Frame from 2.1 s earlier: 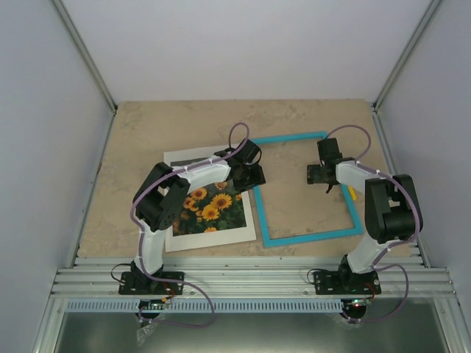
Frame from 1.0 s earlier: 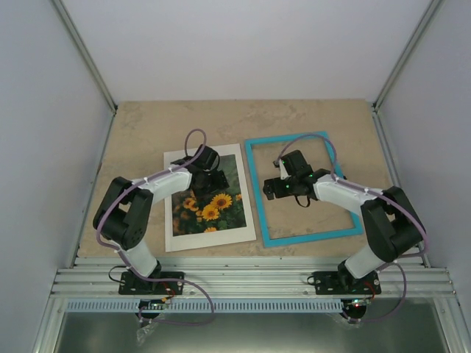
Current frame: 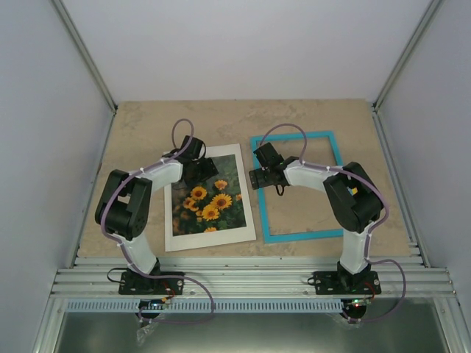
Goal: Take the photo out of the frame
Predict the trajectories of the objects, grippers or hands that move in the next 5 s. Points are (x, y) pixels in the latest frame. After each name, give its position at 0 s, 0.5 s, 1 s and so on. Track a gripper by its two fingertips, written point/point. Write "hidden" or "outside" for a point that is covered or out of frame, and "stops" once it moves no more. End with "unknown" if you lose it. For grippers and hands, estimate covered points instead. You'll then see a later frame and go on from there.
sunflower photo: (206, 196) (206, 196) (206, 196) (206, 196) (204, 186) (203, 176) (202, 169) stops
white mat border: (206, 196) (206, 196) (206, 196) (206, 196) (204, 186) (203, 176) (202, 169) (202, 169) (203, 169) (207, 168) (213, 166)
yellow screwdriver: (351, 184) (351, 184) (351, 184) (351, 184) (351, 184) (351, 184) (351, 184) (351, 184) (351, 184) (356, 183) (365, 182)
robot's left gripper: (199, 181)/(215, 172) (188, 189)/(207, 178) (163, 201)/(182, 185) (152, 204)/(171, 186) (155, 205)/(174, 187) (158, 205)/(176, 189) (164, 204)/(181, 188) (169, 205)/(183, 189) (170, 203)/(183, 188) (176, 202)/(189, 188) (182, 201)/(196, 187)
robot's right gripper: (254, 180)/(277, 174) (243, 187)/(264, 174) (224, 235)/(232, 209) (224, 248)/(228, 221) (221, 240)/(226, 213) (223, 215)/(233, 192) (228, 212)/(240, 189) (229, 211)/(241, 188) (230, 208)/(243, 186) (232, 206)/(245, 184) (239, 196)/(256, 176)

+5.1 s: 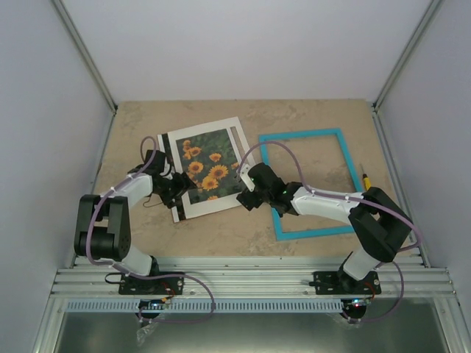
robot's left gripper: (182, 200)/(196, 187) (176, 199)/(193, 184) (172, 209)/(189, 194) (172, 210)/(188, 195) (172, 217)/(188, 202) (173, 218)/(189, 204) (174, 217)/(189, 204) (176, 214)/(190, 201) (176, 208)/(191, 194) (175, 213)/(191, 200) (177, 215)/(190, 204)

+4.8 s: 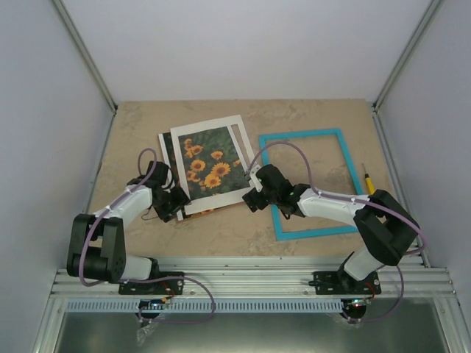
robot's left gripper: (177, 215)/(190, 203) (176, 213)/(190, 202) (177, 198)/(191, 188) (184, 198)/(198, 189) (191, 199)/(206, 191) (179, 200)/(195, 190) (176, 209)/(192, 197) (176, 213)/(192, 201) (178, 215)/(193, 202) (180, 213)/(195, 199) (181, 203)/(196, 190)
robot's right gripper: (244, 197)/(264, 181) (235, 200)/(253, 183) (241, 193)/(261, 178) (244, 191)/(265, 178) (245, 191)/(266, 178) (240, 195)/(260, 179) (229, 196)/(248, 181) stops

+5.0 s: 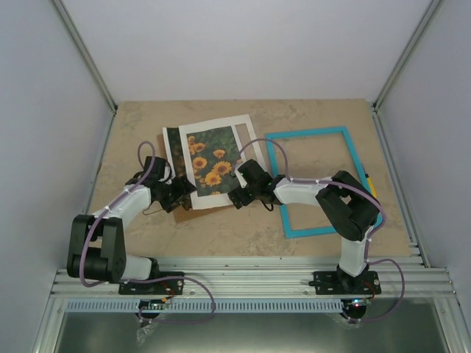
sunflower photo: (206, 164) (210, 162) (210, 162) (210, 162) (205, 163) (188, 167) (159, 161) (147, 153) (175, 136) (217, 124) (229, 159)
robot's left gripper: (180, 202)/(196, 189) (179, 184)/(194, 173) (180, 173)/(191, 166) (181, 169)/(183, 167) (177, 169)/(177, 169) (161, 173)/(161, 173) (133, 153)/(133, 153) (123, 130)/(123, 130) (159, 112)/(159, 112) (205, 115)/(205, 115) (207, 165)/(207, 165)
robot's right gripper: (230, 198)/(249, 184) (230, 198)/(249, 184) (229, 198)/(248, 184) (229, 198)/(248, 184) (229, 199)/(248, 184) (232, 202)/(250, 187) (234, 192)/(253, 177) (247, 178)/(270, 166) (264, 171)/(290, 162) (276, 168)/(303, 161) (278, 169)/(305, 162)

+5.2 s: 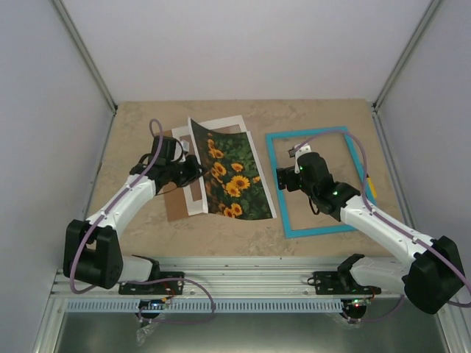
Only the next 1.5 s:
sunflower photo: (232, 173) (225, 179) stops
robot's left gripper: (206, 171)/(206, 171) (189, 182)/(195, 180) (162, 179)/(181, 171) (103, 137)/(131, 119)
robot's right gripper: (277, 170)/(304, 163) (277, 173)/(303, 166) (304, 156)/(332, 156) (362, 122)/(399, 128)

